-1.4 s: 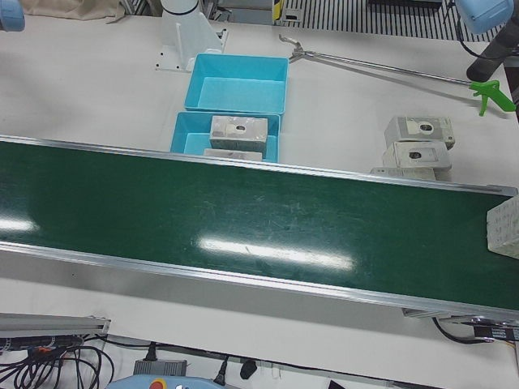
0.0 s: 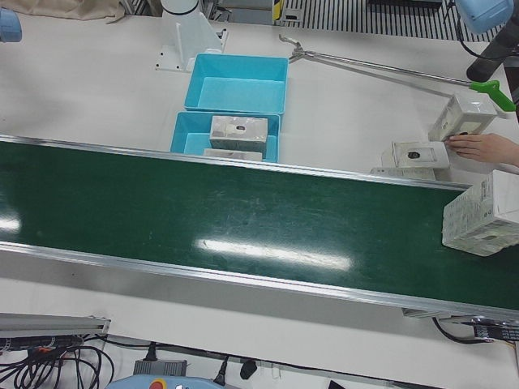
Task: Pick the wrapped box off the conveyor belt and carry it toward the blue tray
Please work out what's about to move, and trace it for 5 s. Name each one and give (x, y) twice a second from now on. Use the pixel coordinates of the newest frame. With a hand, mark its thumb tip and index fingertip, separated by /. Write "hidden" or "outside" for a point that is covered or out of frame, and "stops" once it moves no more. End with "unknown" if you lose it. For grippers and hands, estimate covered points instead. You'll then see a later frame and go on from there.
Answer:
wrapped white box: (488, 214) (474, 212) (459, 209) (443, 207) (427, 205) (411, 203) (394, 201) (377, 199) (360, 198) (343, 196) (327, 194)
wrapped white box: (462, 119) (485, 143) (507, 168) (516, 179) stops

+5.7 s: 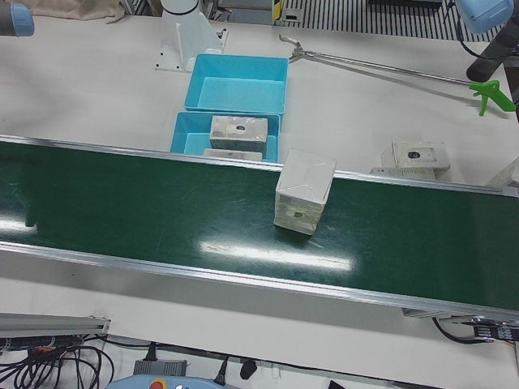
wrapped white box: (304, 191) (287, 189) (270, 188) (253, 186) (235, 184) (219, 182) (203, 180) (187, 178) (172, 176) (157, 175) (143, 174)

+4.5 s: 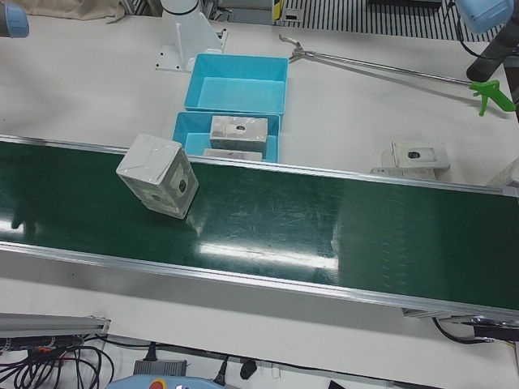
wrapped white box: (158, 175) (144, 174) (130, 172) (115, 171) (100, 169) (85, 167) (70, 166) (57, 164) (44, 163) (32, 161) (21, 159)

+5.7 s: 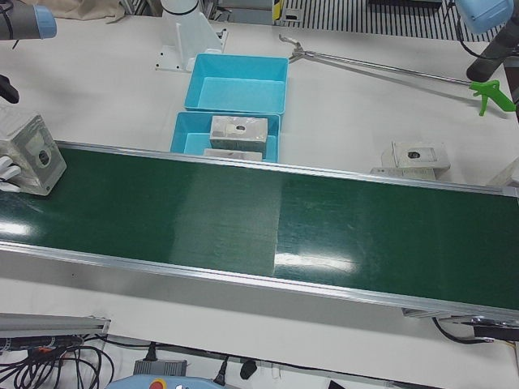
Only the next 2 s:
wrapped white box: (21, 152) (69, 121) (117, 91) (150, 98) (175, 114)
wrapped white box: (513, 180) hidden hidden hidden (517, 230)
five-fingered robot hand: (22, 119)/(11, 160) (61, 92)/(57, 124) (100, 64)/(103, 88) (132, 70)/(141, 95) (157, 84)/(173, 113)

